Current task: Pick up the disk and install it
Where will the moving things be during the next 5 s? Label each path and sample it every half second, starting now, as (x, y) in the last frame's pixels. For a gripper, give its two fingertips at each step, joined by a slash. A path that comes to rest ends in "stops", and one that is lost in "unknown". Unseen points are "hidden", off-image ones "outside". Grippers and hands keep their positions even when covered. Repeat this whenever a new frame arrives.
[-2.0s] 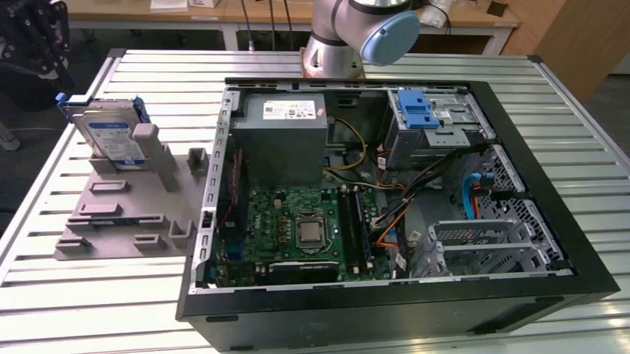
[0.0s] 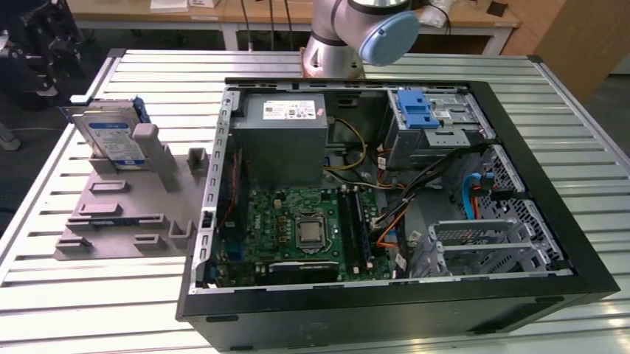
black robot gripper: (62, 107)/(80, 89) (63, 108)/(80, 90) (63, 109)/(81, 90) (64, 110)/(81, 90) (65, 111)/(82, 91) (67, 112)/(84, 93) (69, 115)/(86, 95) (72, 118)/(88, 99) (75, 121)/(91, 101) (77, 123)/(92, 103) (79, 124)/(93, 105)

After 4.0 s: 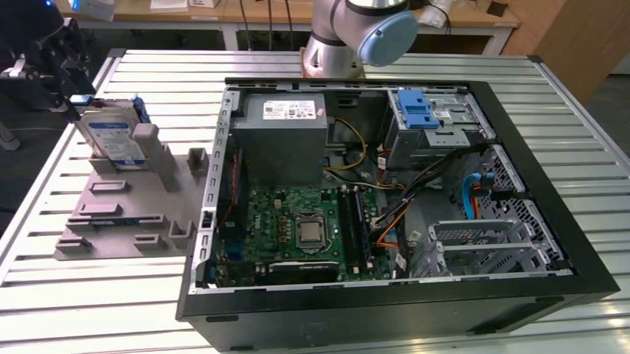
black robot gripper: (75, 121)/(91, 101) (77, 123)/(92, 103) (79, 124)/(93, 105) (81, 125)/(94, 105) (82, 126)/(94, 106) stops

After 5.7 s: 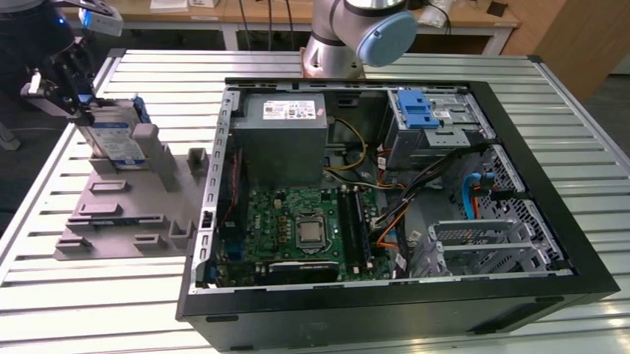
hard disk in blue caddy: (111, 133) (111, 133) (111, 133) (111, 133) (111, 133) (111, 133) (111, 132) (110, 129) (108, 126) (107, 122) (106, 119)
black robot gripper: (89, 125)/(93, 115) (89, 125)/(93, 115) (89, 125)/(93, 115) (89, 125)/(93, 115) (89, 125)/(93, 115) (89, 125)/(93, 115) (87, 124)/(92, 114) (85, 121)/(90, 111) (82, 117)/(87, 107) (79, 113)/(84, 103) (76, 109)/(81, 99)

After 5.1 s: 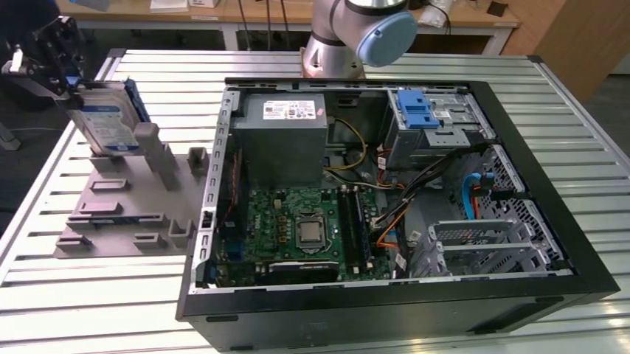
hard disk in blue caddy: (105, 118) (103, 113) (100, 104) (98, 100) (98, 100) (98, 100) (97, 99) (96, 97) (95, 94) (94, 92) (93, 88)
black robot gripper: (76, 108)/(81, 98) (72, 102)/(77, 92) (66, 92)/(70, 83) (63, 88)/(68, 79) (63, 88)/(68, 79) (62, 88)/(67, 78) (62, 88)/(67, 78) (60, 84)/(65, 74) (58, 81)/(63, 71) (56, 78)/(61, 68) (53, 74)/(58, 64)

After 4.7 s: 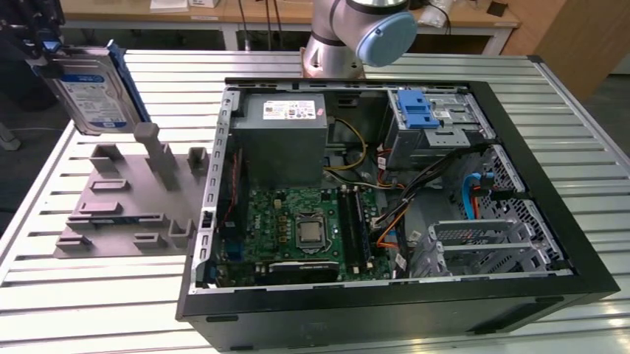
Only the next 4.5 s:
hard disk in blue caddy: (93, 90) (92, 86) (91, 83) (88, 79) (87, 76) (85, 73) (78, 62) (75, 57) (73, 53) (71, 49)
black robot gripper: (55, 77)/(60, 67) (52, 72)/(57, 63) (48, 68)/(53, 58) (46, 64)/(51, 55) (44, 61)/(49, 51) (41, 57)/(46, 47) (34, 44)/(39, 34) (29, 39)/(34, 30) (26, 34)/(31, 25) (24, 30)/(29, 21)

